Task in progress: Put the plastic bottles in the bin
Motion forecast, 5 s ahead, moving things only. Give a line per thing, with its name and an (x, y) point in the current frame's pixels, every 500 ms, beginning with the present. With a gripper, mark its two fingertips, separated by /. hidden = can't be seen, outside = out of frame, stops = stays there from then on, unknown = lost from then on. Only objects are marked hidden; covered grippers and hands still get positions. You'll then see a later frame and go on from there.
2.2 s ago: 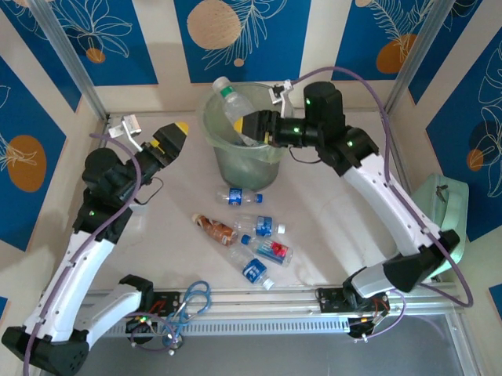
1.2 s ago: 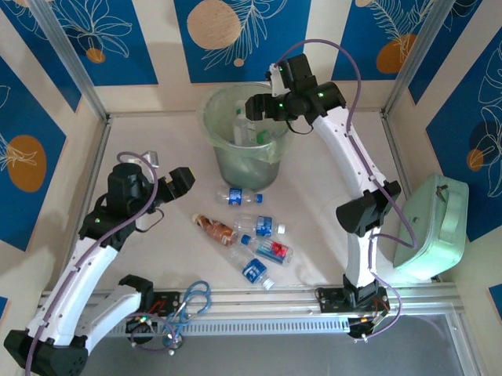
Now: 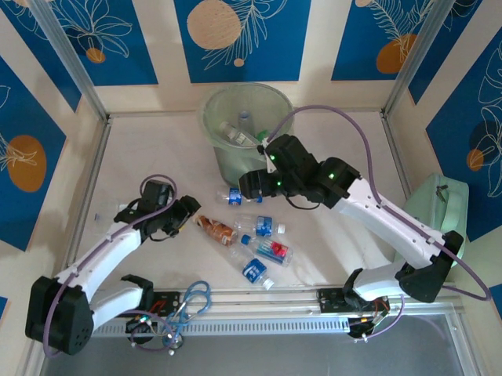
brown coffee bottle: (216, 230) (216, 230) (217, 230) (220, 229) (219, 229) (218, 215) (217, 192) (216, 168) (215, 158) (214, 156) (220, 146)
robot's left gripper: (184, 223)/(197, 209) (192, 226)/(206, 213) (198, 227)/(212, 215) (203, 220)/(213, 211) (204, 221)/(213, 213) (204, 210)/(211, 205) (193, 170)/(197, 164) (199, 149)/(199, 143) (204, 135)/(201, 131) (204, 133)/(200, 129) (206, 142)/(199, 128)
robot's right gripper: (245, 184)/(269, 179) (245, 187)/(268, 183) (246, 189)/(269, 185) (248, 188)/(271, 184) (250, 187)/(273, 183) (251, 187)/(274, 184) (242, 185)/(264, 183) (220, 183)/(242, 183) (214, 168)/(231, 171) (215, 163)/(225, 167) (218, 160)/(227, 164)

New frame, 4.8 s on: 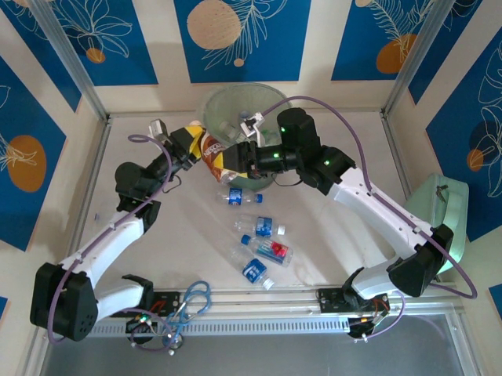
brown coffee bottle: (213, 154) (229, 133) (245, 111) (237, 119) (231, 125) stops
blue-label bottle with white cap: (250, 267) (250, 267) (250, 267) (250, 267) (250, 267) (250, 267) (250, 267) (250, 267) (251, 267) (250, 264) (241, 235)
robot's left gripper: (204, 134)/(200, 128) (182, 134)/(191, 122) (178, 170)/(195, 159) (178, 174)/(195, 162) (179, 180)/(196, 168) (182, 199)/(197, 185) (183, 207)/(196, 193) (167, 216)/(183, 199) (161, 224)/(176, 205) (159, 225)/(174, 206) (158, 213)/(174, 195)
robot's right gripper: (216, 163)/(225, 167) (224, 128)/(235, 132) (239, 118)/(253, 123) (229, 108)/(248, 119) (229, 111)/(249, 121) (249, 154)/(274, 155) (247, 233)/(270, 224) (228, 257)/(246, 241) (230, 262)/(245, 245) (235, 259)/(247, 245) (223, 228)/(236, 217)

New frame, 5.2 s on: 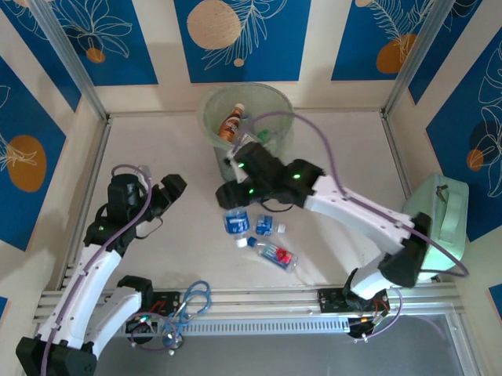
blue-label bottle with white cap: (235, 216) (260, 136) (263, 103) (253, 135) stops
blue-label bottle with blue cap: (238, 197) (238, 197) (238, 197) (238, 197) (238, 197) (238, 197) (238, 197) (242, 198) (250, 201) stops
robot's left gripper: (171, 196)/(184, 182) (199, 175)/(207, 168) (187, 196)/(202, 181) (191, 197)/(206, 180) (203, 200)/(215, 181) (207, 206)/(219, 187) (208, 193)/(225, 184) (218, 195)/(233, 190) (232, 210)/(247, 207) (221, 198)/(242, 204) (228, 200)/(248, 207)
robot's right gripper: (222, 198)/(237, 191) (267, 110)/(278, 118) (273, 80)/(282, 94) (271, 82)/(285, 101) (259, 140)/(279, 147) (269, 173)/(290, 178) (273, 179)/(294, 183) (274, 180)/(295, 185) (286, 185)/(306, 194) (287, 189)/(306, 200) (290, 189)/(308, 200)

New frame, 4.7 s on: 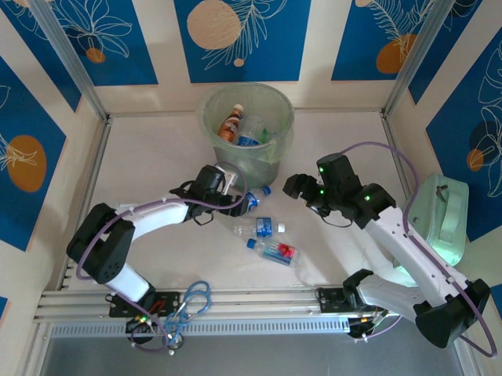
blue-label bottle with blue cap: (250, 201) (250, 201) (251, 201) (253, 197) (247, 188) (238, 152) (239, 115) (248, 119) (253, 124) stops
robot's left gripper: (224, 198)/(245, 205) (232, 199)/(249, 205) (236, 204)/(251, 210) (238, 205)/(250, 211) (231, 197)/(243, 204) (217, 162)/(231, 167) (219, 110)/(236, 109) (215, 109)/(239, 109) (187, 150)/(210, 150) (198, 200)/(218, 200) (200, 201)/(219, 201)
robot's right gripper: (289, 188)/(307, 200) (294, 186)/(312, 198) (302, 183)/(319, 196) (305, 182)/(321, 197) (308, 180)/(323, 193) (300, 182)/(316, 194) (294, 186)/(312, 198) (297, 190)/(315, 202) (285, 221)/(305, 235) (278, 236)/(297, 255) (275, 235)/(292, 258)

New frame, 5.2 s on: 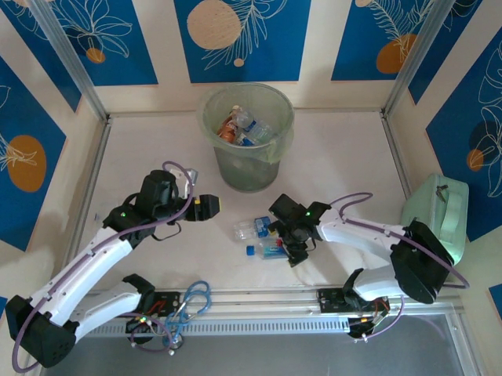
red-label bottle with blue cap: (275, 248) (277, 234) (279, 220) (271, 179) (257, 121) (236, 122) (229, 130) (231, 132) (231, 133) stops
robot's left gripper: (200, 203)/(219, 203) (201, 202)/(219, 202) (202, 202)/(220, 202) (214, 185)/(228, 185) (202, 186)/(220, 186) (200, 194)/(219, 195) (201, 197)/(220, 200) (201, 202)/(219, 204) (208, 206)/(229, 210) (237, 213)/(257, 226) (240, 224)/(255, 240)
robot's right gripper: (276, 235)/(290, 258) (280, 236)/(291, 252) (288, 223)/(299, 234) (272, 140)/(286, 147) (261, 92)/(273, 101) (246, 97)/(263, 109) (248, 98)/(263, 108) (216, 106)/(228, 110) (216, 113)/(230, 118) (270, 128)/(290, 137) (312, 174)/(329, 187)

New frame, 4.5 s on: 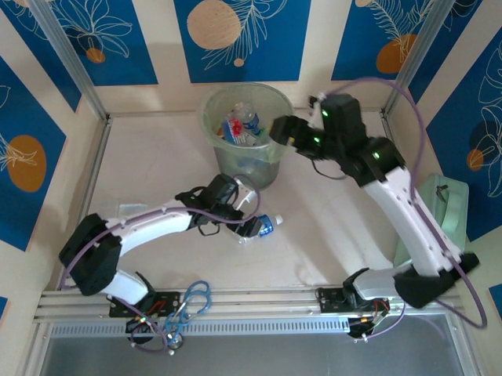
blue-label bottle with white cap: (258, 227) (259, 226) (259, 224) (257, 195) (254, 190) (253, 191) (249, 175) (263, 96) (269, 99) (267, 113) (267, 113)
robot's left gripper: (237, 213)/(258, 226) (240, 224)/(255, 240) (245, 229)/(254, 239) (246, 191)/(254, 205) (239, 190)/(246, 205) (236, 190)/(243, 206) (224, 168)/(243, 197) (173, 158)/(205, 162) (178, 173)/(206, 172) (175, 173)/(202, 169) (143, 174)/(173, 172)
robot's right gripper: (272, 129)/(292, 138) (312, 174)/(329, 188) (317, 185)/(327, 197) (290, 171)/(306, 186) (268, 171)/(281, 183) (264, 181)/(272, 187) (270, 168)/(272, 170) (282, 95)/(285, 99) (277, 93)/(286, 101) (292, 94)/(310, 105) (321, 180)/(349, 189)

